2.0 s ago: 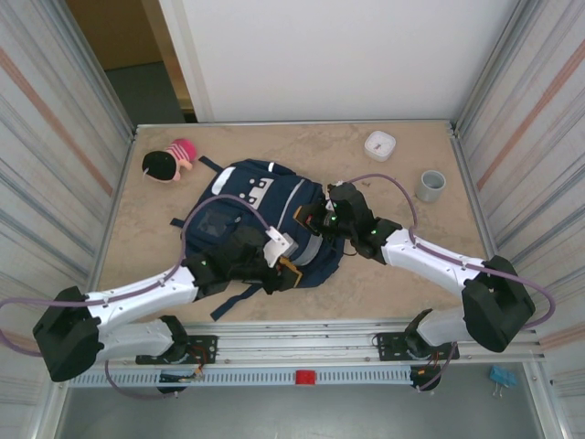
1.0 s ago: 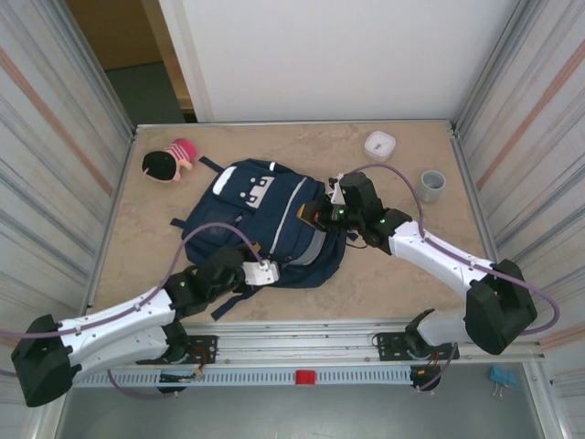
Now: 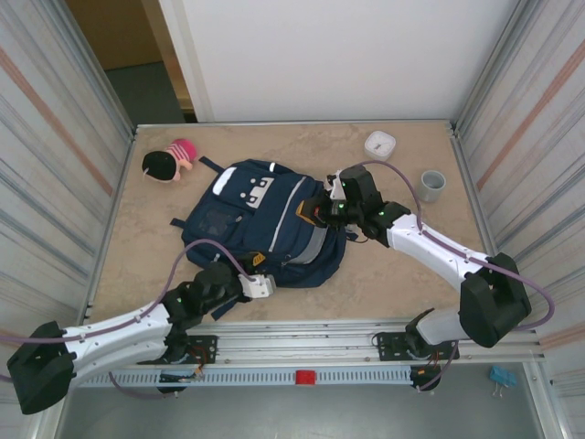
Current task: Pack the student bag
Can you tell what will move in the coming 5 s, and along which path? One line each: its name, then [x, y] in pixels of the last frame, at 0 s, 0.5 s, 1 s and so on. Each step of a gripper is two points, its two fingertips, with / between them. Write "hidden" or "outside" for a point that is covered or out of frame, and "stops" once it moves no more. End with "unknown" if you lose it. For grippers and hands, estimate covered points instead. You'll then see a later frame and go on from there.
small slim white case: hidden hidden hidden [356, 208] [356, 208] [356, 200] [356, 196] [364, 183] stops
robot's left gripper: [265, 256]/[271, 274] [268, 254]/[269, 256] [266, 255]/[267, 256] [273, 253]/[273, 254] [272, 254]/[272, 254] [274, 252]/[275, 252] [274, 246]/[274, 246] [265, 245]/[265, 245] [229, 252]/[247, 251] [213, 264]/[227, 254] [218, 226]/[232, 214]
robot's right gripper: [299, 211]/[300, 212] [299, 211]/[300, 212] [310, 201]/[321, 208] [294, 256]/[305, 252] [284, 260]/[297, 256] [289, 252]/[291, 251] [309, 241]/[310, 241] [333, 233]/[333, 233] [317, 249]/[317, 249] [287, 285]/[287, 285] [249, 275]/[250, 275]

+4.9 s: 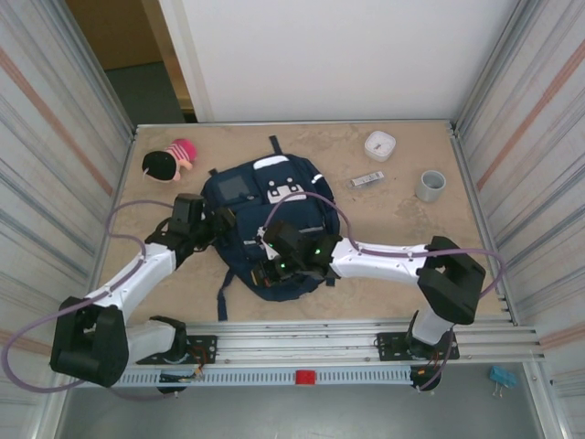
robot's left gripper: [217, 227]/[232, 215] [223, 256]/[231, 245] [240, 251]/[240, 251] [221, 246]/[222, 246] [206, 241]/[219, 235] [246, 237]/[254, 254] [284, 248]/[286, 261] [287, 245]/[288, 255] [285, 251]/[285, 252] [275, 259]/[275, 259] [270, 258]/[270, 261]
robot's right gripper: [256, 278]/[256, 278] [246, 273]/[246, 273] [245, 273]/[246, 273] [288, 265]/[288, 265] [299, 264]/[299, 264] [296, 262]/[297, 262] [294, 262]/[295, 261] [296, 262]/[296, 261] [310, 251]/[311, 251] [326, 227]/[327, 228] [321, 222]/[322, 222]

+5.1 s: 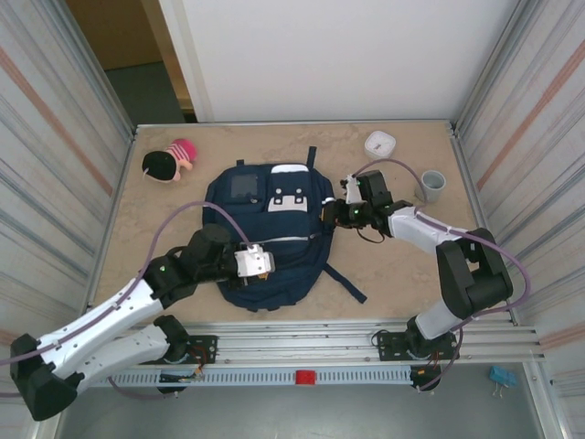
robot's left gripper: [266, 253]/[269, 266] [244, 224]/[263, 243] [230, 223]/[254, 234] [227, 228]/[256, 235] [231, 226]/[257, 232] [270, 242]/[279, 267] [283, 246]/[286, 259] [275, 250]/[275, 251] [273, 250]/[273, 251] stops
robot's right gripper: [323, 216]/[327, 217] [321, 218]/[334, 221] [296, 252]/[310, 252] [339, 215]/[355, 217] [343, 203]/[358, 204] [323, 220]/[334, 218] [316, 227]/[327, 223] [316, 236]/[326, 230] [304, 242]/[311, 236] [301, 242]/[303, 239] [302, 239]/[302, 239]

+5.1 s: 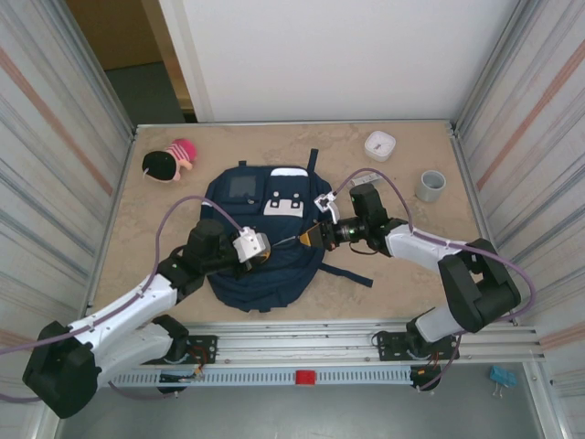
navy blue backpack: [266, 236] [262, 228] [262, 229] [265, 234] [270, 239] [271, 240] [271, 240] [271, 240] [271, 240] [275, 239] [286, 238]
robot's left gripper: [269, 246]/[269, 246] [273, 233]/[273, 233] [280, 239]/[280, 240] [291, 241]/[292, 241] [295, 249]/[296, 249] [296, 251]/[296, 251] [287, 235]/[297, 248] [286, 264]/[303, 271] [290, 251]/[306, 255] [304, 247]/[305, 247] [269, 259]/[269, 259]
robot's right gripper: [301, 239]/[301, 238] [300, 233]/[300, 233] [295, 241]/[295, 241] [295, 244]/[304, 247] [311, 231]/[321, 242] [311, 231]/[313, 235] [313, 231]/[314, 233] [307, 227]/[308, 229] [305, 230]/[306, 232] [313, 227]/[314, 229] [332, 220]/[333, 222]

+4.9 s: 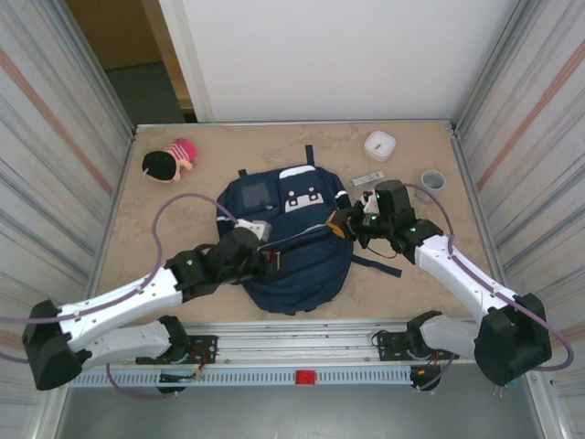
navy blue backpack: [287, 238] [282, 241] [288, 244] [293, 247] [298, 250] [300, 252] [298, 252] [297, 252] [293, 250] [290, 248] [287, 244]
robot's left gripper: [278, 256]/[278, 256] [253, 257]/[253, 257] [265, 258]/[266, 258] [271, 255]/[271, 255] [240, 238]/[241, 238] [244, 235]/[254, 237] [261, 253]/[271, 259] [261, 253]/[262, 254] [228, 239]/[247, 240] [208, 228]/[231, 226] [233, 230]/[255, 227]
robot's right gripper: [329, 222]/[330, 224] [336, 199]/[345, 203] [290, 259]/[293, 242] [280, 248]/[280, 247] [293, 243]/[292, 242] [291, 240]/[291, 239] [288, 235]/[288, 234] [288, 233]/[288, 232] [282, 226]/[282, 224] [273, 232]/[268, 218] [315, 220]/[325, 216]

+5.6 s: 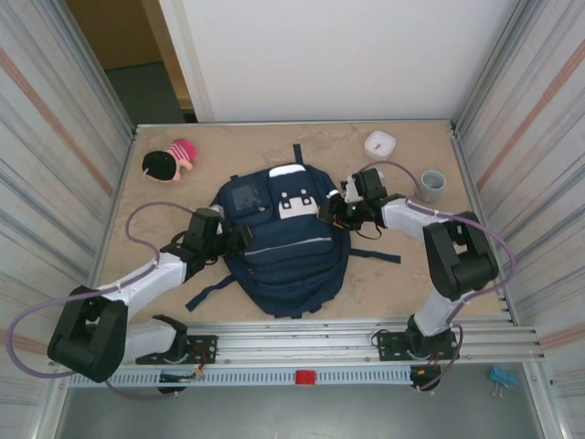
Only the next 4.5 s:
robot's left gripper: [228, 237]/[247, 231] [218, 200]/[242, 194] [213, 201]/[238, 196] [213, 203]/[238, 198] [212, 201]/[237, 196] [211, 201]/[237, 196] [211, 201]/[237, 196] [211, 201]/[237, 196] [212, 200]/[237, 196] [270, 218]/[288, 241]
robot's right gripper: [320, 216]/[331, 221] [329, 173]/[342, 179] [347, 171]/[361, 176] [347, 178]/[360, 182] [357, 191]/[373, 194] [358, 172]/[377, 181] [356, 177]/[375, 186] [356, 179]/[372, 186] [363, 182]/[375, 187] [359, 179]/[371, 185]

